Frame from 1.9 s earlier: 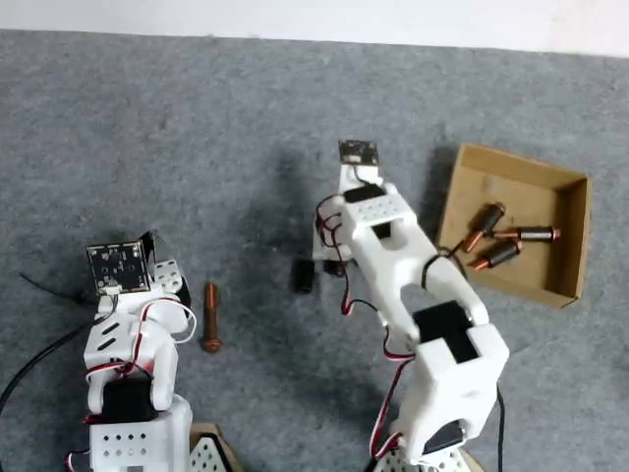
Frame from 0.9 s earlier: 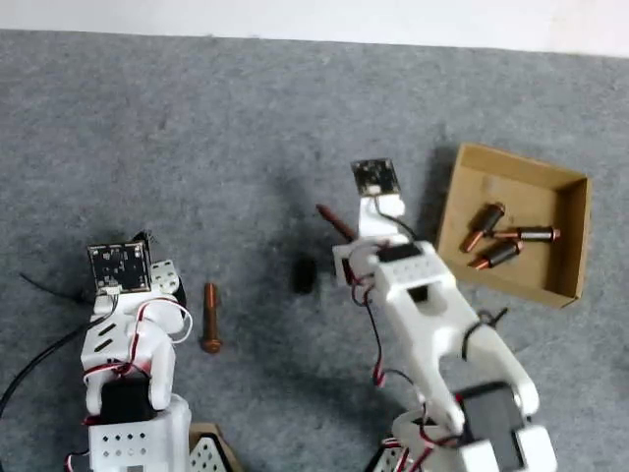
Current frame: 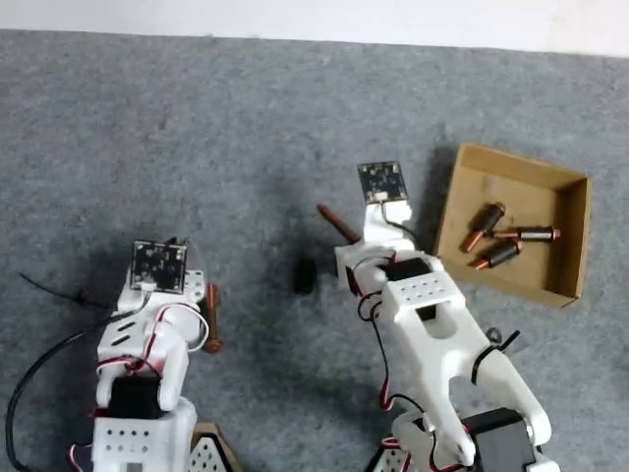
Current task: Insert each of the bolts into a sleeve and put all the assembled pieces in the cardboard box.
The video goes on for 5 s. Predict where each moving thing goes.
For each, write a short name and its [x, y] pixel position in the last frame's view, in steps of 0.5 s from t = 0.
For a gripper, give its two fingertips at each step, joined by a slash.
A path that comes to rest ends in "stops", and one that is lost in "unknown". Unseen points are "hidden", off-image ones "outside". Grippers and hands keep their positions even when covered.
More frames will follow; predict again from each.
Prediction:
left gripper: [173, 239]/[186, 241] [187, 289]/[209, 290] [202, 310]/[229, 312] [211, 313]/[237, 315] [212, 319]/[237, 320] [213, 321]/[235, 321] [214, 322]/[229, 322] [214, 323]/[226, 324] [209, 313]/[219, 319] [190, 292]/[193, 304] [176, 266]/[178, 278]

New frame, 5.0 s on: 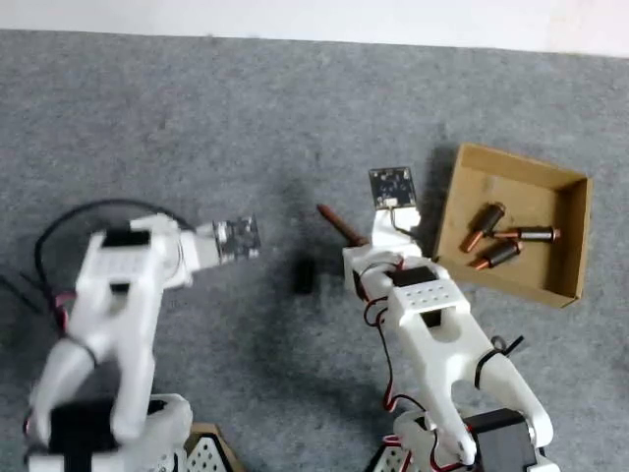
left gripper: [176, 266]/[178, 278] [187, 259]/[186, 274] [184, 254]/[187, 270] [161, 251]/[174, 253] [177, 263]/[193, 258] [183, 265]/[199, 257] [183, 262]/[198, 254] [182, 272]/[198, 259] [177, 267]/[190, 255] [173, 263]/[183, 251] [171, 262]/[180, 250]

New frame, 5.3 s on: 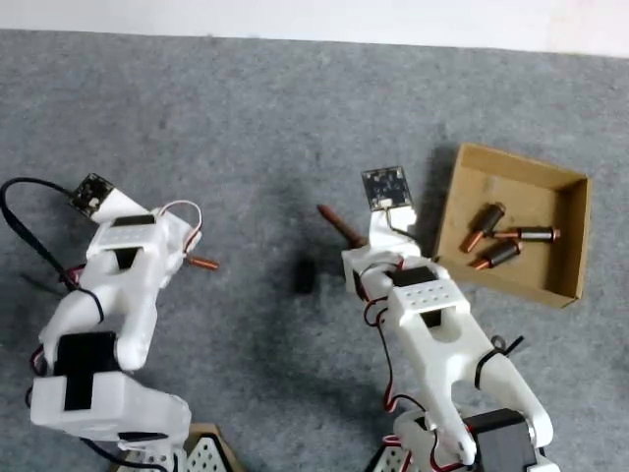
copper-colored bolt: [186, 258] [186, 258] [190, 261] [194, 264] [192, 257] [186, 241] [198, 232] [215, 231] [229, 232] [242, 233] [251, 235]
black sleeve: hidden hidden hidden [338, 274] [331, 277] hidden hidden hidden hidden [300, 276] [299, 279]
left gripper: [171, 262]/[180, 250] [171, 262]/[180, 249] [176, 262]/[185, 251] [182, 263]/[191, 254] [180, 253]/[189, 244] [172, 234]/[182, 225] [183, 223]/[195, 214] [201, 222]/[213, 213] [215, 223]/[227, 214] [229, 225]/[241, 215] [239, 226]/[250, 217]
right gripper: [370, 267]/[388, 264] [370, 267]/[388, 264] [351, 268]/[369, 262] [332, 269]/[351, 260] [317, 272]/[335, 261] [301, 280]/[318, 267] [287, 288]/[304, 274] [282, 287]/[299, 272] [281, 281]/[298, 266] [280, 274]/[298, 259] [278, 273]/[296, 258]

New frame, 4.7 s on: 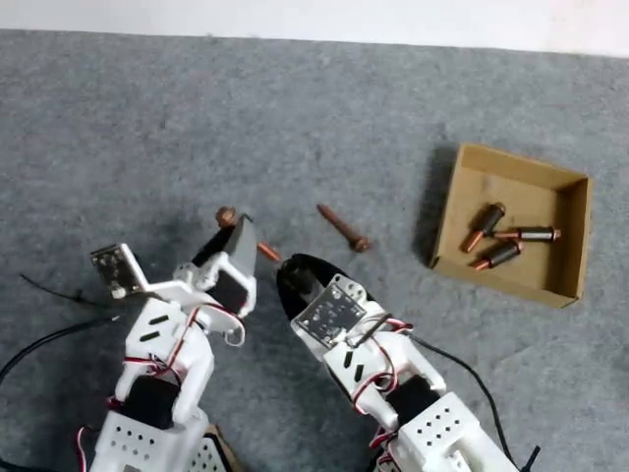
copper-colored bolt: [248, 234] [254, 236] [253, 236] [256, 241] [259, 247] [258, 249] [270, 265] [278, 274] [258, 253] [259, 256] [273, 273]
black sleeve: [300, 276] [298, 280] [297, 293] [298, 292] stops
left gripper: [235, 225]/[247, 215] [242, 226]/[253, 217] [240, 226]/[252, 216] [244, 231]/[255, 221] [246, 236]/[257, 227] [246, 240]/[257, 231] [256, 255]/[266, 246] [261, 265]/[272, 257] [242, 244]/[253, 235] [245, 246]/[257, 237] [259, 262]/[272, 253]
right gripper: [280, 271]/[298, 257] [277, 274]/[295, 260] [275, 287]/[292, 272] [277, 287]/[293, 272] [278, 286]/[294, 272] stops

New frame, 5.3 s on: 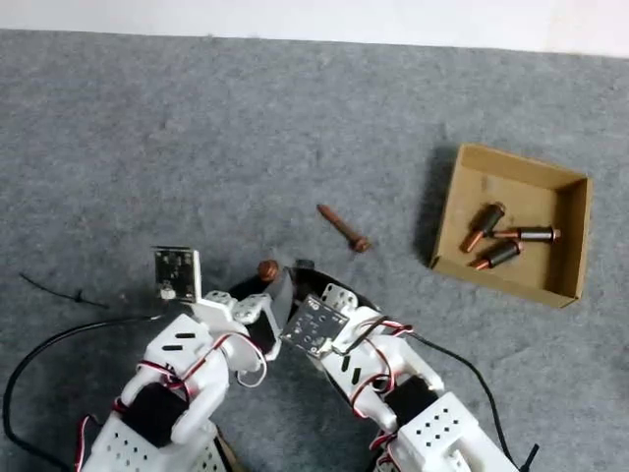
copper-colored bolt: [288, 289] [324, 288] [384, 261] [468, 215] [488, 187] [463, 190] stops
black sleeve: [301, 291] [319, 279] [381, 252] [469, 207] [490, 180] [465, 183] stops
left gripper: [271, 278]/[286, 268] [224, 252]/[258, 246] [158, 209]/[166, 204] [151, 210]/[159, 206] [151, 210]/[158, 206] [148, 211]/[156, 207] [140, 211]/[148, 207] stops
right gripper: [281, 286]/[297, 269] [302, 275]/[323, 258] [364, 245]/[386, 235] [455, 202]/[478, 201] [479, 181]/[504, 183] [436, 200]/[469, 198] [344, 254]/[374, 243] [283, 282]/[312, 266] [288, 275]/[318, 262] [292, 274]/[323, 261] [294, 279]/[323, 268]

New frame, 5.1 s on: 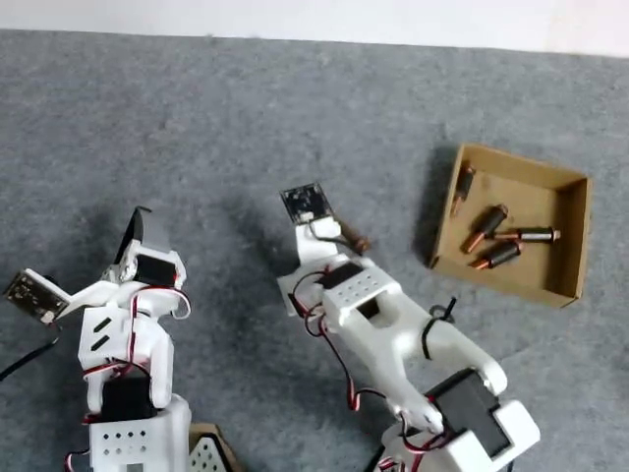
black sleeve: hidden hidden hidden hidden [343, 251] [398, 232] [427, 228] [434, 231] [439, 231] stops
left gripper: [136, 211]/[143, 207] [136, 211]/[143, 207] [136, 211]/[143, 207] [140, 213]/[148, 210] [151, 218]/[159, 215] [194, 233]/[199, 236] [270, 227]/[277, 237] [319, 217]/[325, 235] [336, 216]/[339, 242] [332, 214]/[333, 241] [326, 213]/[326, 242]
right gripper: [294, 280]/[323, 269] [290, 278]/[317, 268] [294, 276]/[316, 271] [306, 267]/[326, 260] [328, 248]/[347, 238] [383, 223]/[407, 221] [414, 217]/[438, 216] [422, 219]/[445, 218] [428, 219]/[450, 218] stops

